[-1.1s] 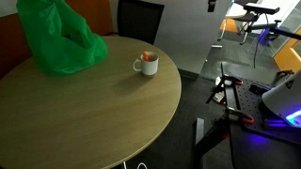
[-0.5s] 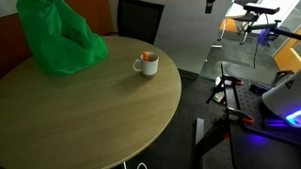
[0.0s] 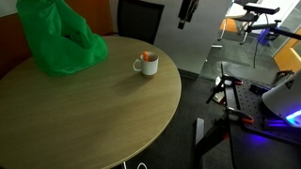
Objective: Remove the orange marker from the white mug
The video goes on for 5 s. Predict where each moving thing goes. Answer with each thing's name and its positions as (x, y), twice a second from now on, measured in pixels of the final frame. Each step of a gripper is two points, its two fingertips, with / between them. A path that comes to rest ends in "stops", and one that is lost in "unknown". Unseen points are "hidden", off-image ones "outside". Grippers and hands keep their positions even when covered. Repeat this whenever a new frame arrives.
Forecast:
orange marker: (149, 62) (149, 62) (149, 62) (149, 62) (149, 62) (149, 62) (149, 62) (149, 62) (148, 49) (152, 46) (162, 68)
gripper: (186, 22)/(180, 28) (168, 38)/(160, 46) (156, 48)/(151, 53) (151, 51)/(147, 55) (151, 55)/(147, 59) (150, 56)/(147, 60) (147, 57)/(146, 59) (147, 56)/(145, 58) (146, 43)/(145, 45) (150, 35)/(149, 37) (164, 66)/(164, 68)

